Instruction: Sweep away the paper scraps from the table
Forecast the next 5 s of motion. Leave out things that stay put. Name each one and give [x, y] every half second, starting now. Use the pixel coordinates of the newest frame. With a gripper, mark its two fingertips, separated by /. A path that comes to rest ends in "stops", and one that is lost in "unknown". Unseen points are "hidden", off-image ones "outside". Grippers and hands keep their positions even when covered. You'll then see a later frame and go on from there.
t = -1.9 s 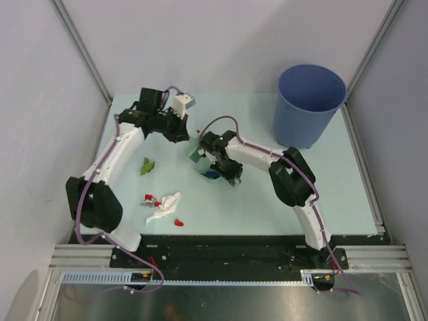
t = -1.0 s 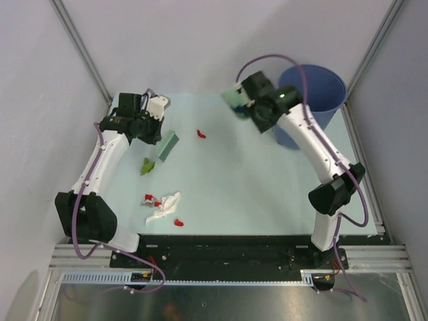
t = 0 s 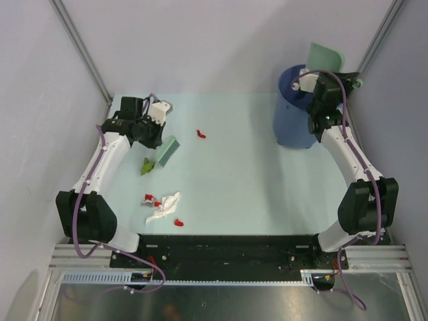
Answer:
green hand brush: [165, 150] [176, 135] hidden hidden [193, 162] hidden [136, 168] [194, 171] [186, 152] [187, 165] [188, 168]
green dustpan: [329, 63] [335, 54] [298, 69] [275, 112] [255, 162] [235, 186] [234, 194] [221, 186] [218, 188] [216, 190] [213, 190]
thin red paper scrap: [201, 134] [201, 134] [201, 134] hidden [211, 177] [211, 177] [211, 177] hidden [204, 176] hidden hidden
green paper scrap: [147, 167] [147, 167] [147, 167] hidden hidden [147, 167] [148, 167] [200, 185] [199, 188] [197, 190] [195, 190]
robot's left gripper: [160, 143]/[161, 143] [172, 129]/[173, 129] [199, 114]/[199, 114] [201, 148]/[201, 149] [192, 160]/[193, 160] [131, 142]/[131, 142] [144, 160]/[145, 160] [195, 161]/[195, 161] [176, 144]/[176, 144] [177, 157]/[177, 158] [187, 162]/[187, 163]
robot's right gripper: [355, 80]/[356, 74] [361, 72]/[364, 67] [323, 86]/[329, 81] [291, 146]/[297, 143] [270, 185]/[275, 183] [256, 206]/[260, 202] [259, 207]/[262, 203] [247, 196]/[250, 191] [241, 198]/[243, 193] [240, 203]/[242, 198] [235, 204]/[237, 199]

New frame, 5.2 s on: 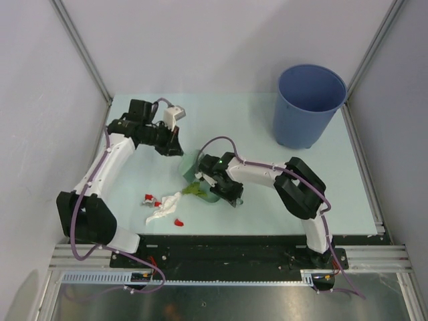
green hand brush: [187, 164] [175, 148] [172, 157] [183, 165] [170, 155] [155, 156] [154, 159] [154, 159] [155, 159] [133, 171] [148, 188]
green dustpan: [211, 190] [211, 195] [210, 192] [205, 187] [213, 162] [239, 116] [317, 69] [333, 57] [305, 34] [245, 98] [238, 124]
green paper scrap: [193, 189] [188, 174] [194, 180] [204, 190] [215, 165] [229, 131] hidden hidden hidden hidden hidden
white paper scrap: [165, 207] [165, 207] [165, 207] [165, 207] [165, 207] [165, 207] [165, 207] [165, 207] [165, 207] [165, 207] [175, 210]
large red paper scrap: [152, 200] [152, 200] [152, 200] [152, 200] [152, 200] [152, 200] [152, 200] [152, 200] [152, 200] [152, 200] [168, 197]
grey paper scrap: [150, 202] [150, 202] [150, 202] [150, 202] [150, 202] [150, 202] [150, 202] [150, 202] [150, 202] [150, 202] [168, 197]
robot's left gripper: [182, 153]/[182, 153] [167, 137]/[168, 137] [163, 151]/[163, 151] [178, 154]/[179, 155] [155, 135]/[156, 135] [151, 146]/[152, 146] [150, 150]/[151, 150] [150, 150]/[151, 150] [150, 150]/[151, 150] [122, 166]/[123, 166] [131, 199]/[131, 199]
robot's right gripper: [234, 205]/[237, 201] [234, 208]/[237, 203] [237, 208]/[240, 203] [226, 201]/[229, 197] [230, 198]/[234, 194] [261, 128]/[266, 125] [345, 91]/[348, 85] [368, 70]/[369, 65] [337, 52]/[343, 47] [255, 135]/[259, 130] [258, 154]/[262, 149]

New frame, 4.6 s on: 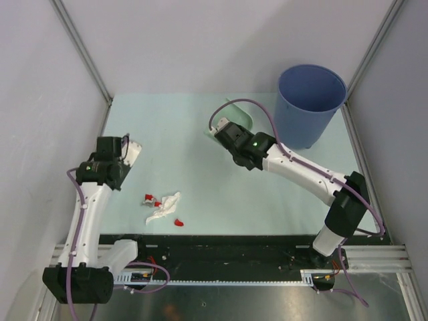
green hand brush: [124, 175] [158, 193] [191, 167] [184, 192] [179, 212] [192, 181] [189, 155] [181, 146] [194, 163] [187, 155] [162, 148]
green dustpan: [232, 124] [240, 124] [249, 125] [257, 130] [256, 137] [248, 153] [236, 189] [232, 206] [221, 200] [212, 199] [212, 190]
white paper scrap: [165, 207] [178, 211] [185, 212] [187, 212] [187, 212] [193, 174] [194, 165] [193, 165] [198, 188] [199, 197] [197, 188]
large red paper scrap: [152, 200] [174, 196] [213, 173] [222, 167] [222, 167] [222, 167] [222, 167] [222, 167] hidden hidden hidden
grey paper scrap: [150, 202] [176, 195] [215, 177] [224, 173] [224, 173] [224, 173] [224, 173] hidden hidden [193, 181] [193, 181]
small red paper scrap: [179, 223] [179, 223] [181, 225] [182, 225] [182, 225] [199, 189] [213, 181] hidden hidden hidden hidden
robot's left gripper: [110, 182]/[110, 182] [152, 192]/[152, 192] [201, 152]/[201, 153] [184, 175]/[184, 175] [178, 207]/[178, 208] [193, 163]/[193, 164] [190, 149]/[190, 150] [174, 136]/[174, 136] [191, 148]/[192, 148] [182, 145]/[183, 145] [156, 137]/[157, 137]
robot's right gripper: [256, 146]/[259, 141] [260, 152]/[264, 147] [267, 152]/[272, 148] [273, 158]/[278, 154] [271, 162]/[276, 159] [269, 171]/[274, 168] [256, 217]/[260, 213] [256, 231]/[260, 228] [245, 219]/[249, 215] [233, 216]/[237, 211] [234, 211]/[238, 206]

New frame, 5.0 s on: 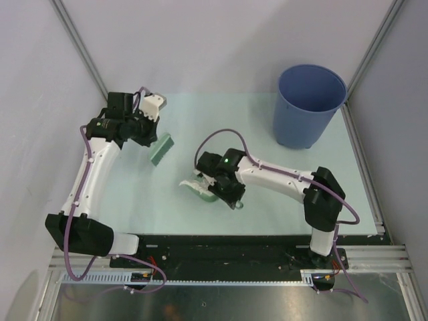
green hand brush: [159, 148] [163, 155] [165, 155] [167, 156] [168, 156] [172, 158] [173, 163] [182, 172] [185, 167] [161, 156] [151, 160]
green dustpan: [212, 189] [261, 77] [319, 70] [344, 59] [343, 57] [274, 67] [225, 163] [217, 203] [211, 202] [210, 188] [253, 85]
white paper scrap: [197, 187] [248, 69] [292, 83] hidden hidden hidden hidden hidden hidden hidden hidden
robot's left gripper: [156, 138]/[156, 138] [159, 145]/[159, 146] [161, 145]/[161, 146] [163, 146]/[163, 146] [163, 146]/[163, 146] [167, 148]/[167, 148] [169, 153]/[170, 153] [176, 161]/[176, 161] [182, 160]/[182, 161] [154, 143]/[155, 143] [149, 151]/[149, 152]
robot's right gripper: [234, 206]/[237, 202] [272, 113]/[278, 110] [355, 92]/[361, 87] [383, 67]/[385, 61] [379, 64]/[380, 59] [301, 68]/[307, 63] [239, 192]/[242, 187] [246, 220]/[249, 215] [232, 214]/[235, 210] [234, 211]/[237, 206] [266, 113]/[272, 110]

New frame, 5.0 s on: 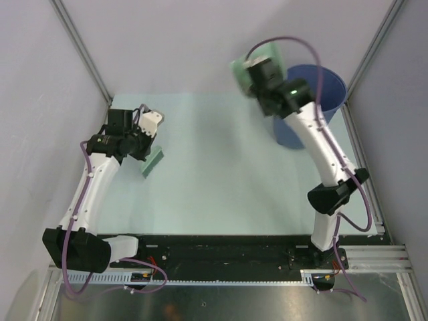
green hand brush: [150, 161] [152, 164] [152, 164] [153, 161] [153, 161] [153, 161] hidden [229, 165] stops
green dustpan: [259, 72] [324, 56] [336, 53] [249, 69] [233, 148] [231, 165] stops
robot's left gripper: [149, 151]/[149, 152] [149, 155]/[150, 155] [150, 155]/[150, 155] [151, 152]/[151, 153] [151, 152]/[151, 152] [151, 152]/[151, 152] [185, 134]/[185, 134] [236, 154]/[236, 155] [253, 155]/[258, 180] [174, 136]/[191, 149] [145, 161]/[167, 165]
robot's right gripper: [272, 108]/[278, 105] [353, 76]/[357, 70] [371, 64]/[373, 58] [273, 91]/[278, 86] [248, 175]/[253, 172] [242, 190]/[252, 184] [241, 162]/[263, 153] [286, 147]/[311, 148] [290, 151]/[315, 154] [296, 160]/[318, 164] [302, 163]/[325, 168]

